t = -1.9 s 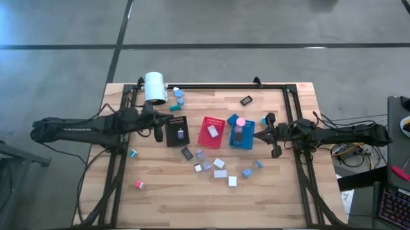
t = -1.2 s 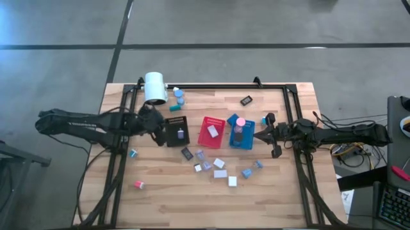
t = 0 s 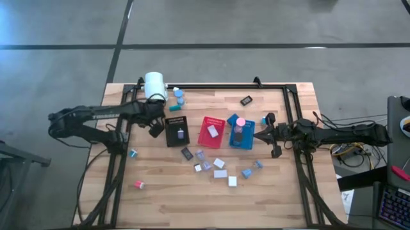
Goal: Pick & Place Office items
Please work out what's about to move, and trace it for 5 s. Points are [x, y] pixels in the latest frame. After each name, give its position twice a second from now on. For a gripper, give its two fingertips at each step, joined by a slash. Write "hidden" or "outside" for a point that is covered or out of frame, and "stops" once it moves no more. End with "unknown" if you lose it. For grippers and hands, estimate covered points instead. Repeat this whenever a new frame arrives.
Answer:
robot's left gripper: [143, 118]/[153, 127] [148, 116]/[153, 128] [148, 113]/[152, 126] [150, 121]/[159, 129] [145, 120]/[158, 123] [141, 121]/[155, 122] [141, 119]/[154, 119] [144, 119]/[153, 119] [149, 123]/[155, 124] [155, 118]/[161, 120] [168, 110]/[170, 116]

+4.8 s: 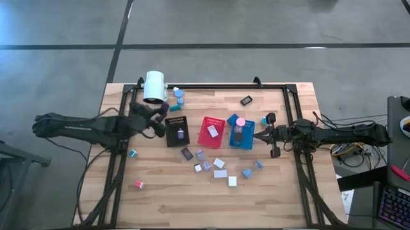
dark purple rectangular stamp: [164, 109] [170, 112] [180, 114] [196, 107] [214, 110] [221, 120] hidden hidden hidden [212, 132] [212, 132]
robot's left gripper: [162, 109]/[166, 113] [169, 113]/[170, 120] [177, 115]/[179, 122] [191, 106]/[193, 113] [211, 106]/[212, 114] [217, 119]/[218, 126] [212, 127]/[214, 132] [210, 130]/[212, 135] [210, 129]/[213, 136] [207, 117]/[211, 129] [189, 108]/[189, 117]

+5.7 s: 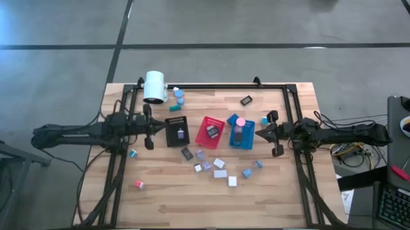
robot's left gripper: [169, 124]/[169, 124] [164, 127]/[164, 127] stops
robot's right gripper: [256, 132]/[256, 132] [254, 129]/[254, 129] [253, 130]/[253, 130] [253, 130]/[253, 130] [253, 130]/[253, 130] [252, 129]/[252, 129] [253, 121]/[253, 121] [252, 123]/[252, 123] [243, 131]/[243, 130] [235, 163]/[233, 155] [236, 184]/[234, 173]

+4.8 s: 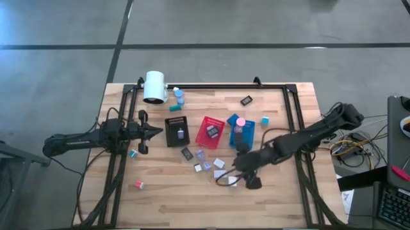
white rectangular stamp: [233, 181] hidden hidden hidden hidden hidden [224, 154] [251, 128] [258, 126] stops
robot's right gripper: [235, 177]/[232, 168] [234, 188]/[233, 176] [232, 187]/[231, 175] [232, 187]/[231, 176] [231, 187]/[230, 177] [228, 186]/[227, 177] [227, 157]/[226, 148] [253, 132]/[252, 125] [260, 131]/[259, 124] stops

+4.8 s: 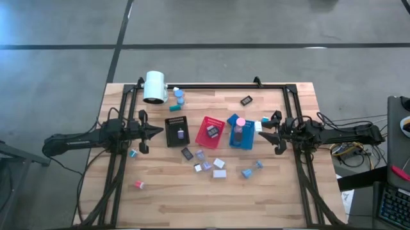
white rectangular stamp: [258, 127] [257, 128] [232, 126] [207, 125] [187, 124] [184, 128] [182, 131] [180, 135] [178, 137] [176, 140] [175, 142]
robot's right gripper: [259, 132]/[258, 125] [258, 133]/[257, 126] [246, 129]/[246, 121] [208, 121]/[210, 112] [183, 128]/[184, 120] [176, 132]/[177, 125] [177, 136]/[178, 129] [178, 138]/[179, 130] [177, 131]/[177, 121] [217, 115]/[217, 112] [250, 125]/[250, 125]

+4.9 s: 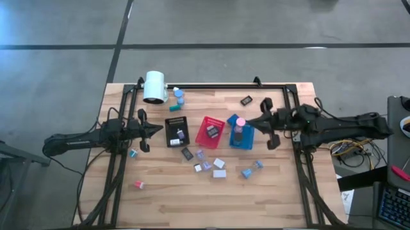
light blue square stamp: [247, 173] [247, 173] [247, 173] [247, 173] [247, 173] [247, 173] [247, 173] [247, 173] [246, 172] [246, 172] [245, 158]
small blue and clear stamp: [258, 165] [258, 165] [258, 165] [258, 165] [258, 165] [258, 165] [258, 165] hidden hidden hidden [254, 154]
robot's right gripper: [248, 122]/[248, 122] [256, 129]/[256, 129] [254, 135]/[254, 135] [252, 136]/[252, 136] [247, 138]/[247, 138] [256, 148]/[256, 146] [261, 168]/[258, 158] [261, 171]/[256, 160] [257, 171]/[254, 163] [258, 172]/[255, 165] [250, 162]/[248, 154]

